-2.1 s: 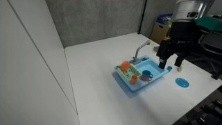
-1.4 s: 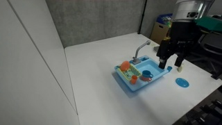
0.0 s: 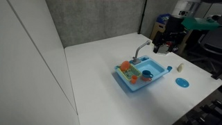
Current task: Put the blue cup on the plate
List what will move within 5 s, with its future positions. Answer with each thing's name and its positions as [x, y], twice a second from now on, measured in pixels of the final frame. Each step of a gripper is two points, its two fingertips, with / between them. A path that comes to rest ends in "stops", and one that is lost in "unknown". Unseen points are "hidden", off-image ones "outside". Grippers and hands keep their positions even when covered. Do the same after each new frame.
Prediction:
gripper: [169, 52]/[156, 53] [167, 55]/[154, 56] [167, 61]/[155, 64] [167, 64]/[155, 67] [167, 64]/[155, 68] [164, 66]/[154, 69] [162, 67]/[152, 72] [159, 68]/[149, 73] [156, 68]/[147, 73] [154, 69]/[146, 73] [151, 72]/[148, 73]

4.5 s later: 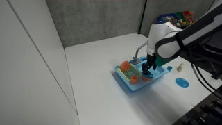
blue cup with handle: [147, 74] [146, 74] [146, 74] [145, 73] [146, 69] [154, 64] [163, 58] [170, 55] [172, 55] [173, 55] [176, 56]
gripper: [154, 69]/[146, 74] [151, 72]/[148, 73] [148, 72]/[148, 73] [148, 72]/[147, 72] [149, 68]/[148, 68] [157, 61]/[156, 61] [167, 56]/[166, 56] [174, 55]/[173, 55] [176, 55]/[176, 55] [176, 55]/[175, 55] [180, 57]/[179, 56]

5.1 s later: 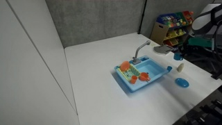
blue cup with handle: [178, 57] [182, 63] [182, 69] [182, 71] [182, 74] [184, 78] [184, 79] stops
gripper: [182, 57]/[181, 57] [185, 64]/[185, 64] [185, 71]/[185, 71] [185, 72]/[184, 72] [185, 74]/[185, 74] [187, 78]/[187, 78] [188, 80]/[187, 80] [187, 81]/[186, 81] [188, 81]/[186, 80] [192, 80]/[184, 79] [197, 76]/[185, 75]

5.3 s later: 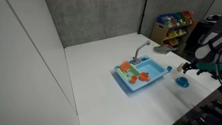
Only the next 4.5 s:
gripper: [197, 75]/[184, 73] [200, 72]/[187, 71] [208, 66]/[194, 67] [212, 65]/[198, 66] [211, 65]/[197, 66] [210, 60]/[196, 62] [205, 52]/[191, 54] [199, 45]/[186, 47] [199, 36]/[188, 40] [206, 32]/[196, 35]

